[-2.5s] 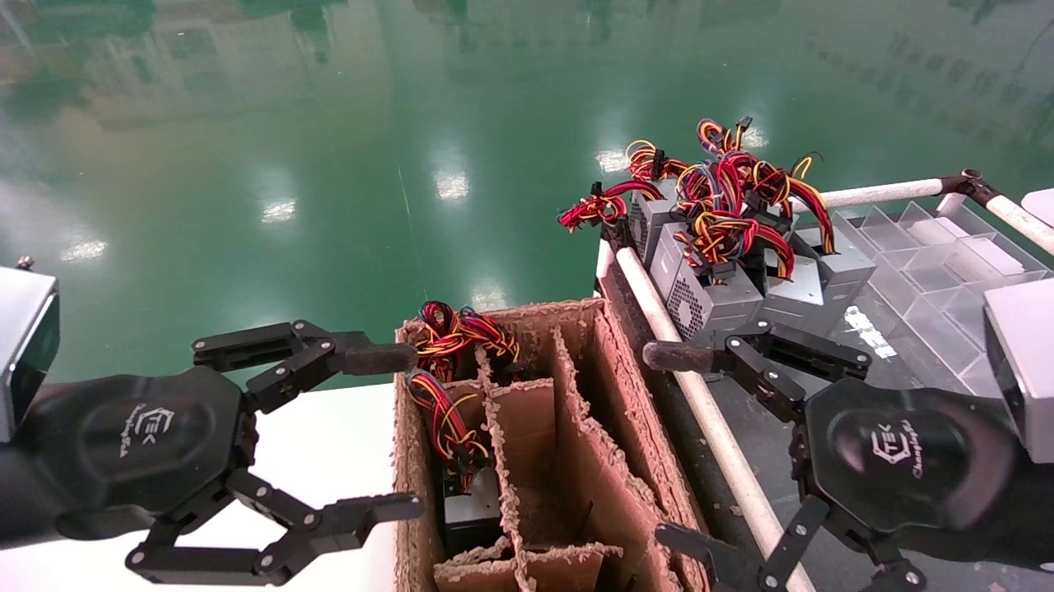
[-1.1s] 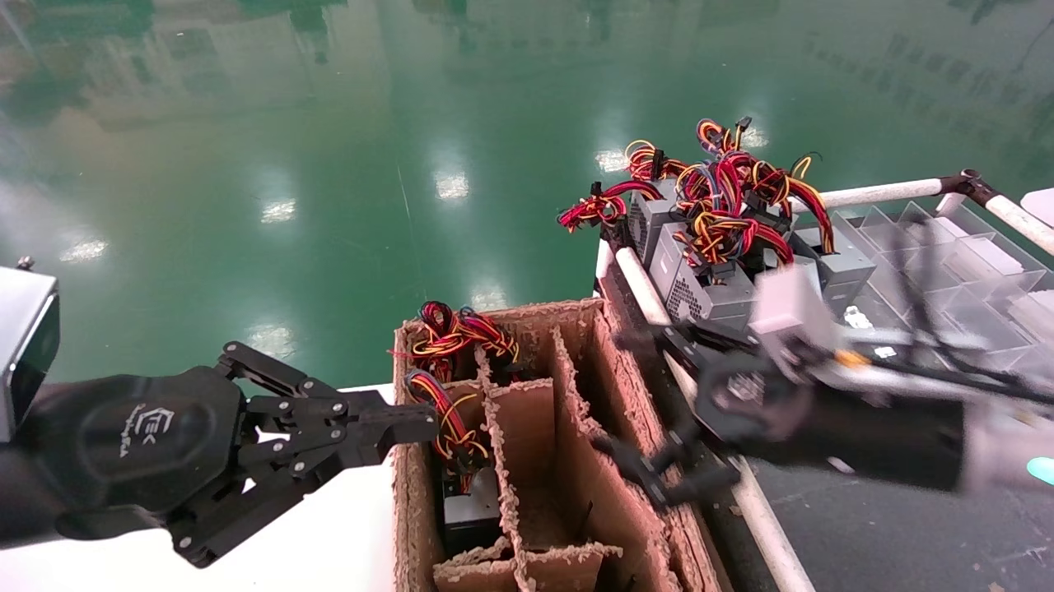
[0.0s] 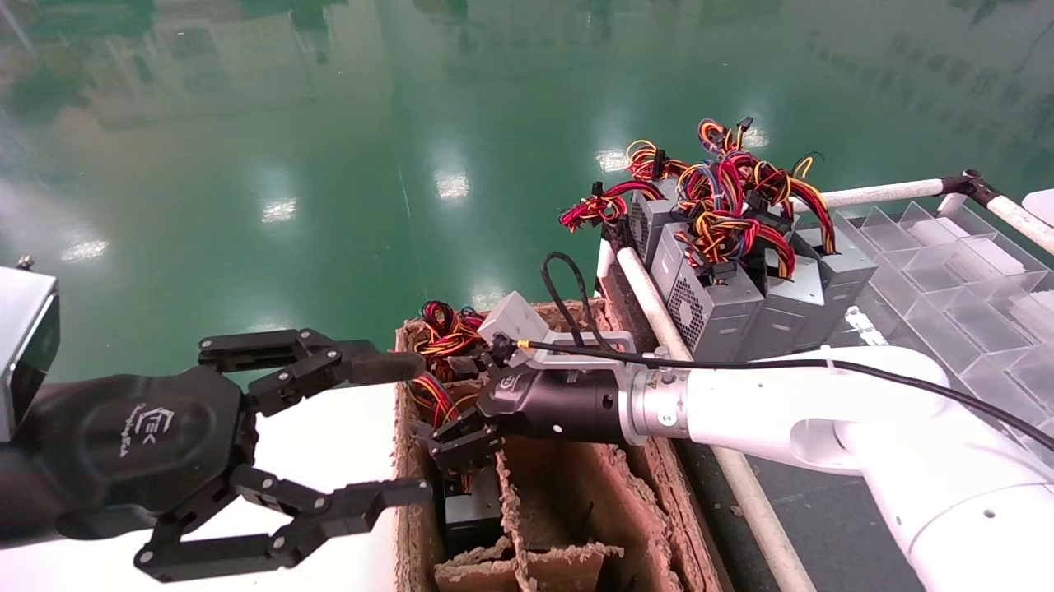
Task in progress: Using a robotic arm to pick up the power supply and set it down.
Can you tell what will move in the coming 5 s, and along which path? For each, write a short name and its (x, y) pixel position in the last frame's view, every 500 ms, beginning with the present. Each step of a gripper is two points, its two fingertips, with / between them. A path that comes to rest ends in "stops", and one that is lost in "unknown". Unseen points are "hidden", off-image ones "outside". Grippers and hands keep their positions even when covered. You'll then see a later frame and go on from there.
gray power supply with colored cables: (466, 488) (466, 488) (466, 488) (466, 488) (468, 468) (491, 414) (578, 346) (771, 315) (818, 346) (748, 349) (748, 347)
robot's left gripper: (429, 474)/(429, 382) (410, 513)/(413, 356) (400, 528)/(405, 347) stops
robot's right gripper: (408, 435)/(449, 379) (406, 431)/(439, 386) (413, 422)/(430, 399) (418, 411)/(423, 405) (424, 386)/(426, 383) (472, 295)/(474, 292) (608, 176)/(609, 174) (813, 135)/(814, 133) (857, 190)/(859, 188) (775, 226)/(777, 224) (748, 240)/(749, 238)

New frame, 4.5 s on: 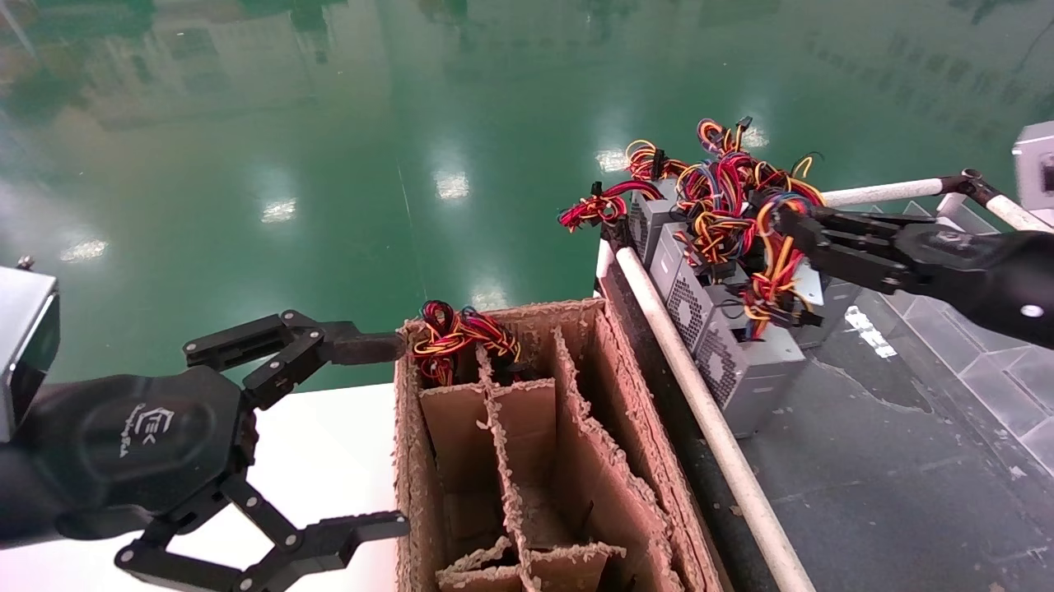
robot's right gripper: (775, 226)/(777, 224) (748, 240)/(749, 238) (750, 231)/(757, 224) (770, 208)/(790, 189) (738, 249)/(765, 207) (704, 311)/(727, 244) (668, 407)/(684, 305) (636, 538)/(645, 389) (634, 549)/(642, 396) (636, 540)/(645, 390) (636, 538)/(645, 389)

